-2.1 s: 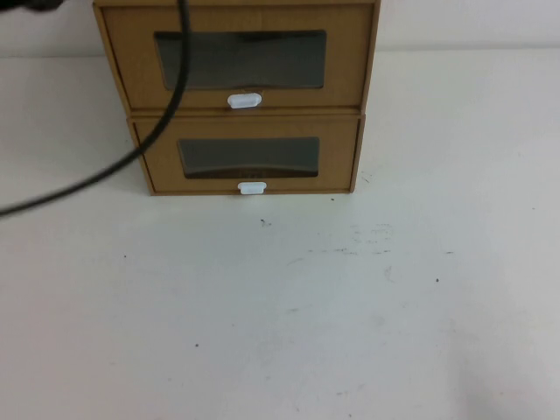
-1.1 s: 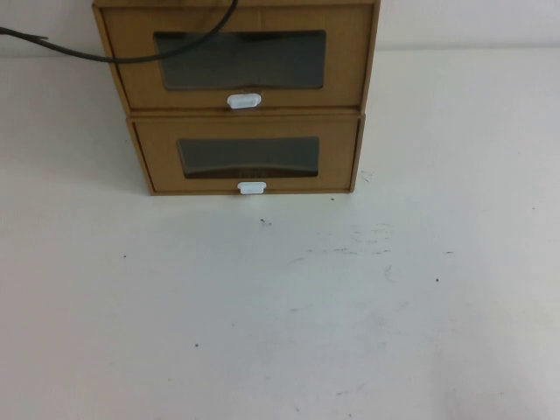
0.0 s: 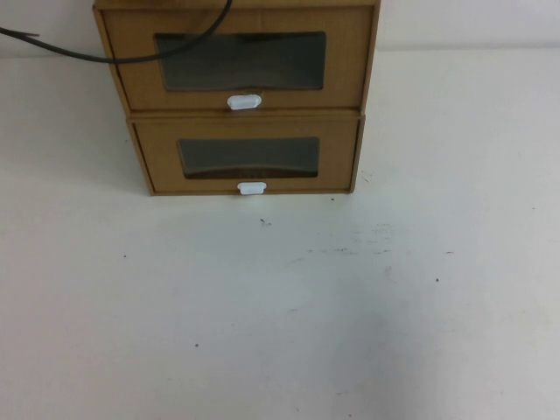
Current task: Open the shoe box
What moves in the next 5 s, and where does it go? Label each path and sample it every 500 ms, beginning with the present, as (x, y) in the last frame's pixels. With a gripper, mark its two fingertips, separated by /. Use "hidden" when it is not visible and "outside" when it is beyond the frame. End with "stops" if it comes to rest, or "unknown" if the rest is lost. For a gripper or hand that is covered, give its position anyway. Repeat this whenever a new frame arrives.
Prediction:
right gripper: outside (540, 112)/(531, 128) (379, 151)/(374, 164) (245, 171)/(243, 181) (228, 127)/(225, 136) (229, 108)/(225, 118) (231, 97)/(226, 106) (226, 94)/(222, 103) (234, 96)/(230, 105) (239, 103)/(234, 112) (241, 118)/(237, 128)

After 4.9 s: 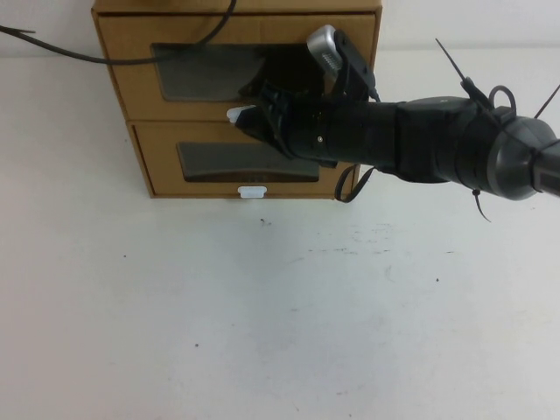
brown cardboard shoe box with window: (239, 60) (240, 69) (241, 78) (252, 98) (251, 116) (252, 120) (254, 121) (256, 125) (272, 153) (280, 174) (279, 176)
brown cardboard shoe box with window: (248, 157) (248, 163) (248, 168) (252, 177) (251, 195) (252, 199) (253, 199) hidden hidden hidden hidden
right gripper: (241, 114)/(236, 124) (244, 133)/(240, 144) (248, 152)/(243, 164) (267, 188)/(262, 201) (270, 223)/(265, 237) (272, 229)/(267, 243) (274, 231)/(270, 246) (278, 239)/(274, 254) (304, 293)/(300, 310) (318, 336)/(314, 354) outside

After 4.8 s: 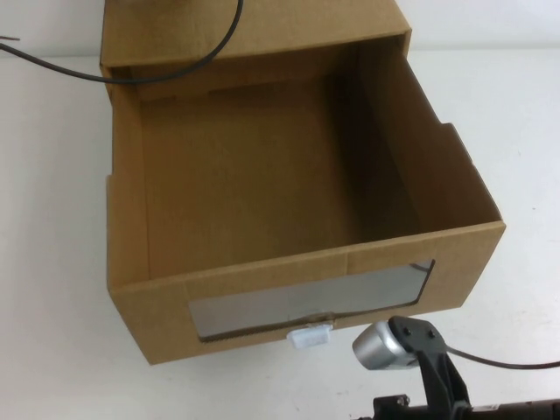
brown cardboard shoe box with window: (280, 176) (278, 175) (255, 176) stops
right gripper: outside outside (344, 349)/(341, 372) (364, 368)/(361, 393) (465, 268)/(458, 290) outside outside outside outside (554, 186)/(558, 304) outside

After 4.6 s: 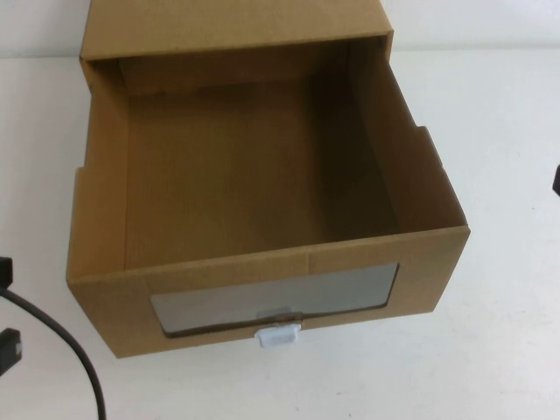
left gripper: (10, 271)/(17, 342) (10, 272)/(17, 342) (10, 272)/(17, 343) (10, 273)/(18, 344) (11, 277)/(19, 347) (11, 277)/(19, 347) (12, 330)/(19, 376) (13, 409)/(17, 418) outside outside outside

